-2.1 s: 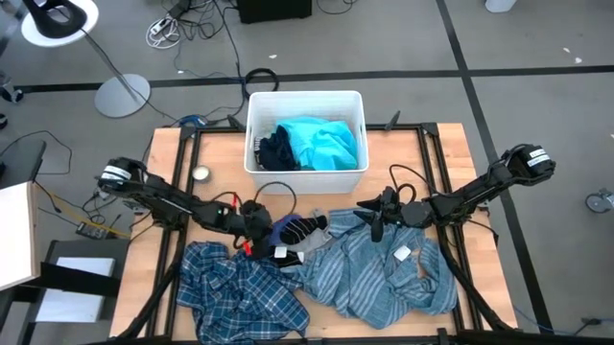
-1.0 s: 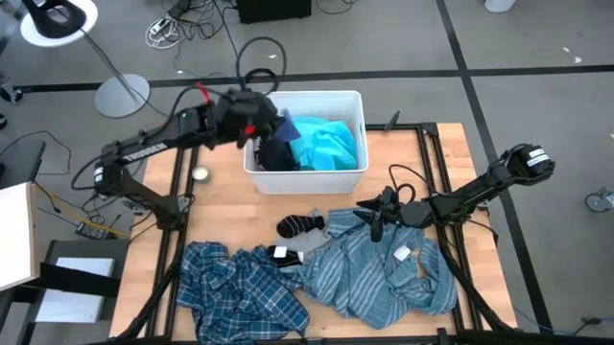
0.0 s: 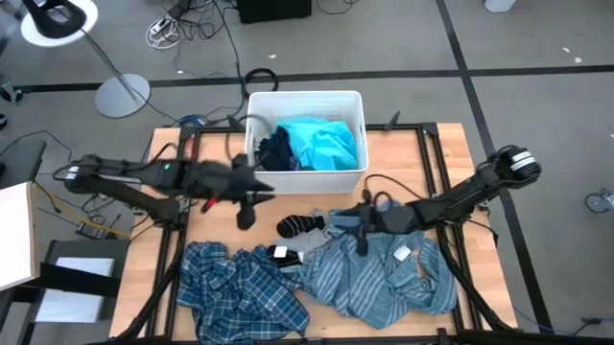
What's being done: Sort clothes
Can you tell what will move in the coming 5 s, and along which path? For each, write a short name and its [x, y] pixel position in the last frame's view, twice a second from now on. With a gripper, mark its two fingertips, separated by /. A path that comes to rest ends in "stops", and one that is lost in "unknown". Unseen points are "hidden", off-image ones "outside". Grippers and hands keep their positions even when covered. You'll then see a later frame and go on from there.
black striped sock: [300, 225] [300, 225] [300, 215] [294, 203] [294, 201] [300, 151] [313, 143] [319, 146] stops
grey sock: [304, 237] [304, 237] [306, 232] [309, 223] [311, 223] [311, 224] [311, 224] [311, 224] [308, 222] [302, 219] [294, 205]
robot's left gripper: [274, 190]/[275, 196] [260, 210]/[262, 216] [260, 219]/[261, 225] [260, 219]/[261, 224] [260, 219]/[261, 225] [262, 221]/[264, 227] [269, 227]/[270, 233] [293, 220]/[295, 226] [310, 216]/[311, 221] [307, 220]/[307, 220] [286, 184]/[286, 184]
robot's right gripper: [335, 225]/[336, 214] [314, 227]/[316, 218] [310, 213]/[310, 213] [308, 192]/[309, 190] [310, 193]/[310, 192] [313, 147]/[314, 146] [329, 137]/[337, 130] [345, 173]/[348, 161] [362, 222]/[363, 208] [357, 242]/[361, 229] [327, 238]/[330, 227]

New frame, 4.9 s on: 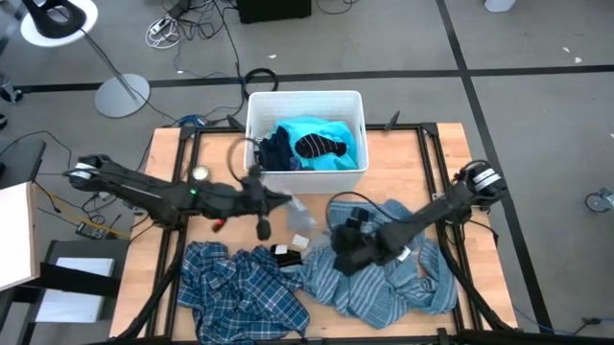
grey sock: [298, 217] [277, 156] [264, 119] [268, 147] [270, 158] [270, 158] [270, 158] [270, 158] [270, 158] [270, 158] hidden
light blue striped shirt: [375, 267] [375, 267] [375, 267] [375, 267] [375, 267] [371, 262] [351, 246] [323, 191] [294, 127] [313, 107] [309, 135]
grey sock: [318, 250] [318, 250] [318, 250] [318, 250] [318, 250] [313, 249] [295, 242] [290, 240] stops
robot's left gripper: [292, 196]/[292, 196] [270, 129]/[270, 129] [251, 84]/[251, 85] [254, 111]/[259, 117] [257, 164]/[259, 172] [262, 205]/[264, 213] [255, 209]/[258, 216] [258, 222]/[259, 227] stops
robot's right gripper: [333, 238]/[338, 227] [315, 234]/[318, 223] [322, 236]/[326, 225] [327, 229]/[330, 217] [370, 249]/[372, 237] [360, 258]/[363, 246] [331, 231]/[332, 231] [321, 196]/[321, 196] [296, 82]/[296, 82] [303, 52]/[303, 52] [284, 129]/[284, 128]

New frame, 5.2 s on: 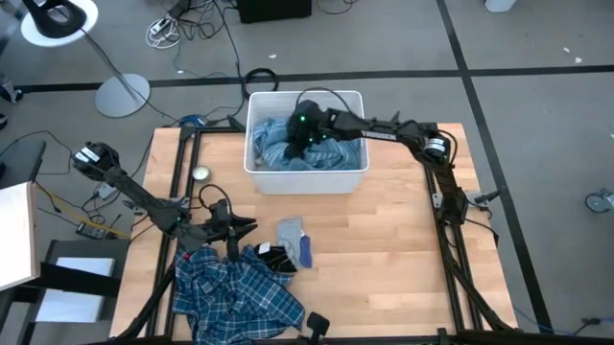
grey sock: [290, 240] [290, 240] [290, 240] [290, 240] [290, 240] [290, 240] [290, 240] [293, 239] [295, 239] [297, 231] [299, 223]
robot's left gripper: [256, 221]/[258, 226] [256, 222]/[258, 226] [256, 222]/[258, 226] [257, 224]/[258, 228] [257, 224]/[258, 228] [265, 223]/[265, 228] [281, 230]/[282, 235] [289, 229]/[290, 232] [292, 230]/[292, 230] [295, 227]/[295, 227] [294, 217]/[294, 217]
robot's right gripper: [288, 142]/[289, 142] [291, 148]/[295, 142] [322, 127]/[326, 118] [353, 186]/[355, 175] [351, 221]/[354, 212] [350, 230]/[353, 222] stops

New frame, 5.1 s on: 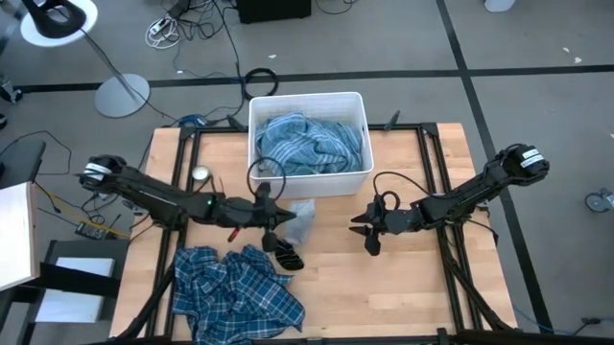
grey sock: [299, 221] [306, 214] [304, 218] [304, 218] [306, 222] [307, 226] [308, 228] [309, 228] [310, 228] [312, 226] [322, 209]
robot's left gripper: [296, 216]/[296, 216] [300, 203]/[300, 203] [301, 208]/[301, 209] [301, 208]/[301, 209] [301, 207]/[301, 210] [300, 208]/[301, 212] [311, 224]/[312, 228] [317, 213]/[318, 216] [317, 217]/[317, 219] [321, 214]/[321, 214] [330, 199]/[330, 199]

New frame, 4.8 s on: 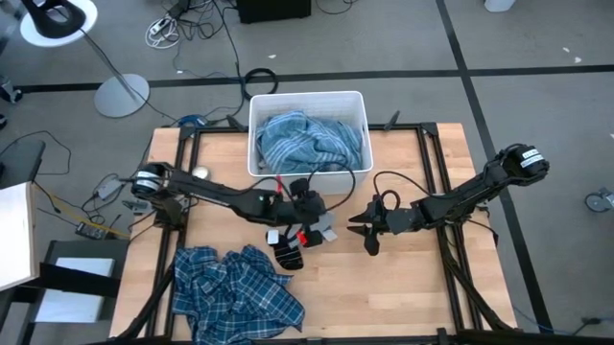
grey sock: [316, 222] [332, 188] [319, 101] [305, 151] stops
blue sock: hidden [325, 222] [325, 222] [325, 222] [325, 222] [324, 222] [320, 219] [312, 215] [299, 190] [329, 121] [341, 130]
robot's left gripper: [325, 209]/[325, 209] [334, 159]/[334, 159] [312, 73]/[312, 73] [304, 120]/[306, 123] [301, 166]/[302, 172] [279, 206]/[280, 212] [269, 233]/[270, 239] [267, 232]/[268, 238] [267, 232]/[268, 238] [267, 232]/[268, 237] [277, 234]/[279, 240]
robot's right gripper: [348, 228]/[349, 221] [347, 228]/[349, 221] [347, 228]/[349, 221] [347, 228]/[349, 221] [347, 226]/[349, 219] [345, 225]/[347, 218] [339, 225]/[340, 217] [313, 224]/[314, 221] [293, 189]/[293, 189] [326, 121]/[329, 118] [329, 149]/[338, 137]

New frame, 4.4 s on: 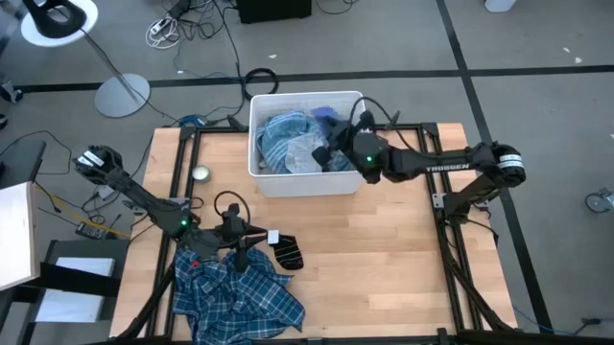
blue sock: [326, 119] [338, 128] [350, 137] stops
black striped sock: [286, 250] [288, 252] [290, 253] [306, 213] [306, 156] [303, 148] [304, 156] stops
dark blue plaid shirt: [235, 296] [235, 296] [235, 296] [235, 296] [235, 296] [235, 296] [235, 296] [235, 296] [235, 296] [243, 278] [271, 237]
robot's left gripper: [267, 231]/[268, 237] [275, 233]/[277, 238] [285, 243]/[286, 246] [292, 219]/[292, 220] [285, 125]/[285, 125] [285, 153]/[287, 159] [263, 192]/[265, 199] [251, 211]/[253, 217] [246, 213]/[248, 220] [246, 213]/[248, 219] [251, 206]/[252, 212]
robot's right gripper: [324, 119]/[325, 118] [327, 140]/[337, 130] [333, 190]/[340, 176] [344, 219]/[350, 207] [331, 230]/[336, 220] [328, 237]/[331, 226] [321, 245]/[322, 231] [284, 277]/[279, 253] [251, 304]/[247, 280] [257, 290]/[256, 288] [276, 236]/[276, 233]

